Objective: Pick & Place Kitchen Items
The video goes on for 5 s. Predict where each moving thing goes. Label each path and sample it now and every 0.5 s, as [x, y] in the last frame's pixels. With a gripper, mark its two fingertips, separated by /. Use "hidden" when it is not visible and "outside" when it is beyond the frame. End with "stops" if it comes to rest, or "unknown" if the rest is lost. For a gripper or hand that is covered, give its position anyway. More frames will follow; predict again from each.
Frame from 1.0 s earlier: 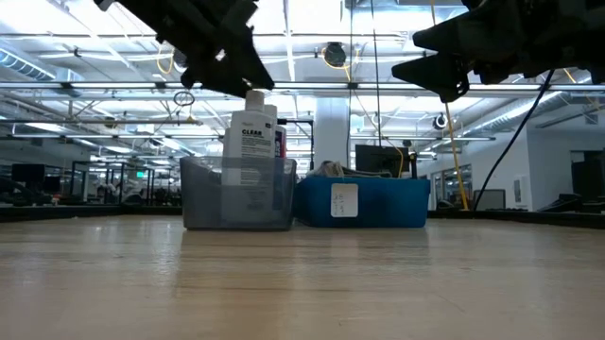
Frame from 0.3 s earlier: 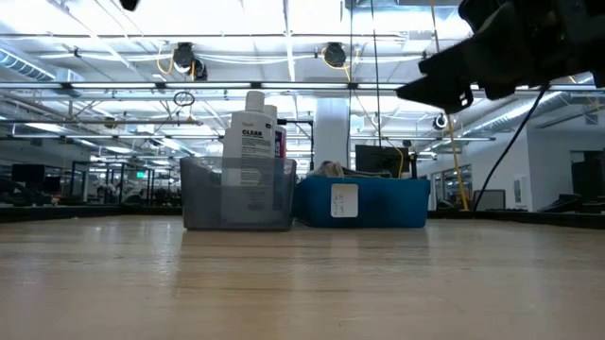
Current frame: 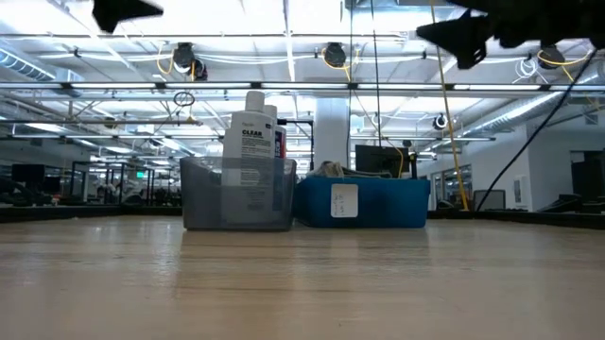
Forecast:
robot's left gripper: [166, 7]/outside [156, 68]/[147, 44] [157, 94]/[144, 75] [158, 99]/[146, 79] stops
robot's right gripper: outside/[410, 31] outside/[464, 3] outside/[486, 21] [495, 51]/[471, 74] [493, 80]/[470, 90] stops

